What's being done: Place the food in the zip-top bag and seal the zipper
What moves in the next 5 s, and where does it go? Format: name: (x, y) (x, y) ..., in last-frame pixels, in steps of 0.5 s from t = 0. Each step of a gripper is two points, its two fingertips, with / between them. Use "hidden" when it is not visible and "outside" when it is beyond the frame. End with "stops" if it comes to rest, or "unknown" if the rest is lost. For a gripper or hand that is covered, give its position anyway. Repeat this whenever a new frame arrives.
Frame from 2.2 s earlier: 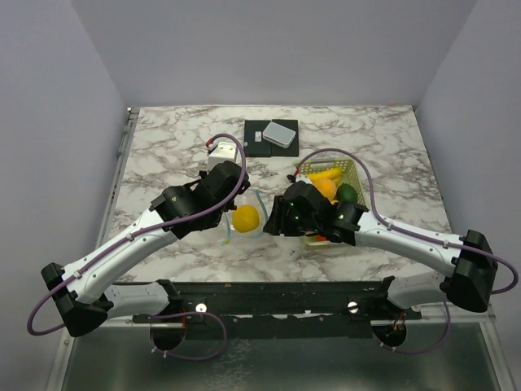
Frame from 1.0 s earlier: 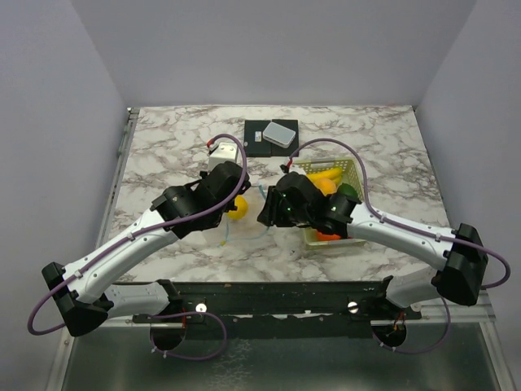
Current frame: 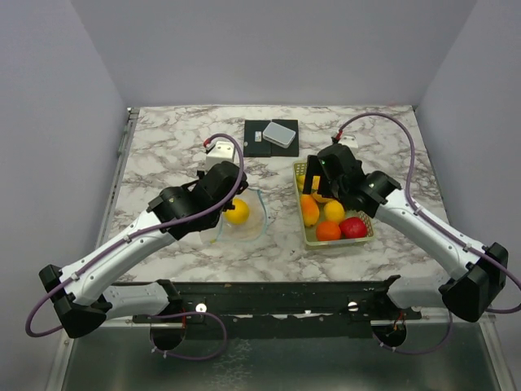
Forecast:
round yellow fruit: (237, 212) (232, 206) (227, 205) (232, 209) (232, 209) (232, 209) (232, 209) (232, 209) (232, 208) (231, 206) (230, 202)
yellow-orange peach with green leaf: (324, 191) (324, 191) (324, 191) (324, 191) (325, 190) (325, 185) (301, 185) (271, 192) (253, 203) (239, 215) (230, 218)
robot's left gripper: (223, 191)/(223, 191) (214, 184)/(214, 184) (216, 187)/(216, 187) (219, 190)/(219, 190) stops
robot's right gripper: (306, 184)/(336, 187) (313, 181)/(341, 185) (315, 182)/(341, 188) (313, 185)/(338, 191) (316, 188)/(335, 192) (319, 180)/(339, 184) (294, 185)/(311, 182) (264, 195)/(279, 186) (240, 213)/(255, 203) (231, 222)/(247, 211) (229, 221)/(251, 209)

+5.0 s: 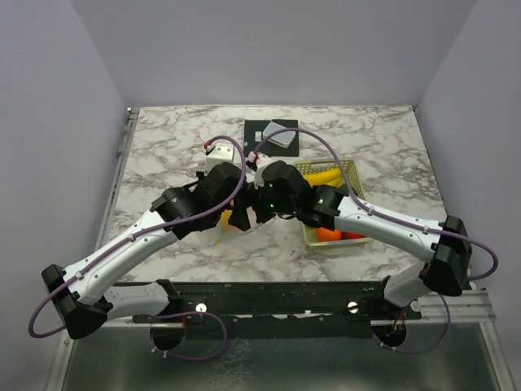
round orange: (328, 231) (328, 231) (328, 231) (328, 231) (328, 231) (328, 231) (328, 231) (325, 213) (295, 205) (264, 204) (248, 204)
robot's right gripper: (229, 221)/(251, 209) (247, 201)/(271, 191) (286, 204)/(315, 198) (311, 220)/(340, 218) (316, 229)/(344, 228) (316, 233)/(343, 234) (319, 234)/(341, 234) (312, 214)/(334, 214) (287, 211)/(306, 205) (256, 212)/(273, 202) (241, 214)/(259, 204)

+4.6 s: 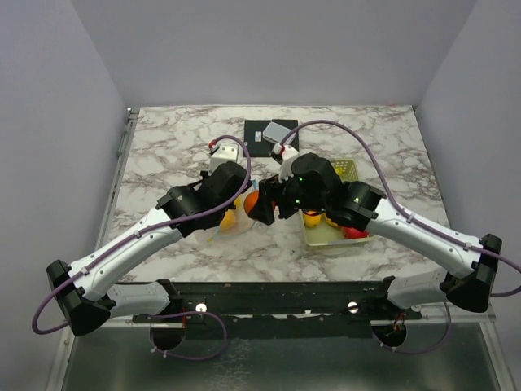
clear zip-top bag with blue zipper: (230, 213) (229, 212) (229, 213) (230, 215) (231, 216) (231, 217) (232, 212) (235, 198) (234, 198) (236, 201) (241, 207)
round yellow fruit: (230, 201) hidden hidden hidden (228, 201) (228, 201) (230, 195) (236, 181) (225, 185) (223, 189) (235, 194)
yellow-orange peach with green leaf: (226, 219) (226, 219) (225, 218) (224, 218) (223, 218) (223, 218) (224, 214) (227, 204) (216, 208) (214, 211) (226, 214)
round orange: (257, 204) (247, 208) (238, 224) (237, 222) (236, 222) (236, 223) (237, 217) (238, 201) (222, 211) (217, 220) (226, 225)
robot's left gripper: (223, 192)/(223, 192) (223, 192)/(223, 192) (222, 192)/(222, 192) (222, 192)/(222, 192) (222, 192)/(222, 192) (223, 192)/(223, 192) (220, 193)/(220, 193) (216, 181)/(216, 181) (216, 202)/(216, 202) (215, 181)/(215, 181) (216, 189)/(216, 189)
robot's right gripper: (251, 213)/(268, 203) (240, 215)/(258, 204) (234, 216)/(256, 203) (237, 208)/(261, 197) (254, 222)/(272, 218) (254, 230)/(265, 229) (254, 221)/(254, 221) (254, 197)/(254, 197) (262, 190)/(262, 190) (269, 184)/(269, 184) (274, 196)/(274, 196)

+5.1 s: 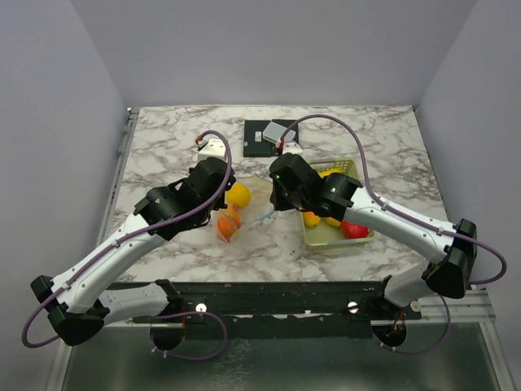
yellow lemon: (335, 215) (335, 215) (335, 215) (335, 215) (335, 215) (335, 215) (335, 214) (334, 207) (320, 185) (282, 181) (259, 192)
robot's right gripper: (273, 198)/(273, 198) (269, 198)/(282, 196) (297, 187)/(319, 186) (323, 203)/(351, 205) (325, 204)/(354, 208) (323, 206)/(350, 210) (326, 211)/(346, 214) (328, 203)/(345, 207) (316, 179)/(332, 181) (277, 183)/(291, 178) (248, 200)/(262, 192)

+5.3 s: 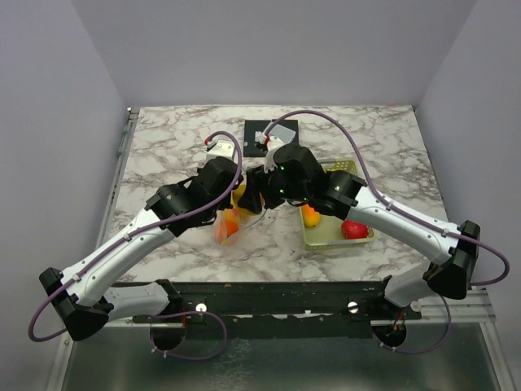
yellow lemon: (246, 198) (251, 209) (247, 216) (247, 220) stops
robot's right gripper: (241, 203)/(256, 195) (240, 203)/(262, 195) (241, 200)/(266, 192) (263, 186)/(290, 179) (294, 192)/(323, 189) (319, 194)/(347, 192) (332, 194)/(359, 192) (334, 197)/(360, 194) (333, 200)/(358, 196) (340, 198)/(358, 195) (341, 190)/(358, 189)

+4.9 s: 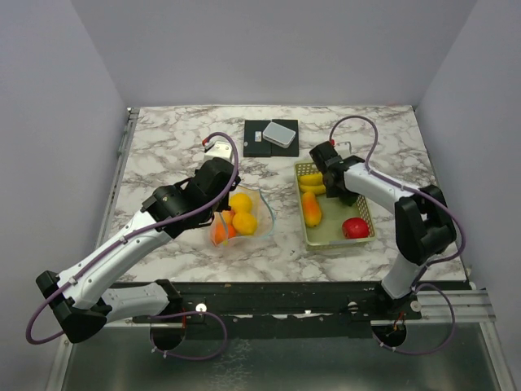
dark green avocado: (348, 194) (340, 177) (314, 175) (283, 189) (255, 207) (249, 205) (244, 202) (245, 215) (246, 225) stops
robot's right gripper: (341, 193)/(358, 192) (330, 176)/(348, 177) (305, 174)/(319, 170) (285, 194)/(295, 185) (250, 219)/(260, 206) (245, 216)/(258, 204) (238, 205)/(254, 196) (234, 206)/(257, 195) (246, 202)/(268, 191) (282, 206)/(307, 199) (316, 218)/(343, 216)

